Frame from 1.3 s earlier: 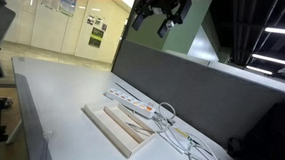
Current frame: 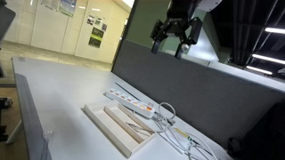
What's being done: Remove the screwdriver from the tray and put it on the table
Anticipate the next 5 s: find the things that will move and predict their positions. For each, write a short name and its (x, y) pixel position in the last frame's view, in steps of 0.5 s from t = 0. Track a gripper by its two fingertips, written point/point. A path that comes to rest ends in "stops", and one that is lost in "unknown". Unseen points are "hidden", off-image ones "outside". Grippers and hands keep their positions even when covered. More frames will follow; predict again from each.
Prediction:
clear screwdriver with red cap: (138, 128) (138, 128) (138, 128) (138, 128) (138, 128) (138, 128) (138, 128) (139, 126) (141, 120) (155, 126) (166, 132)
wooden divided tray: (121, 126) (121, 126) (121, 126) (121, 126) (121, 126) (121, 126) (121, 126) (118, 130) (118, 132) stops
gripper: (177, 58)/(155, 54) (166, 94)/(150, 87) (155, 110)/(142, 101) (156, 111)/(143, 102) (154, 126)/(143, 114) (149, 133)/(140, 120) (146, 132)/(139, 123) (142, 130)/(139, 126) (145, 124)/(143, 121) (159, 124)/(157, 120) (175, 142)/(173, 136)

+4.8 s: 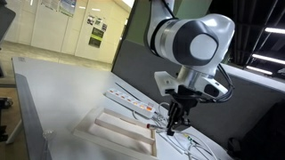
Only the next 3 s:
clear screwdriver with red cap: (164, 129) (169, 136) (185, 158) hidden hidden hidden hidden
gripper: (170, 135)/(168, 130) (174, 142)/(173, 136) outside outside outside outside outside

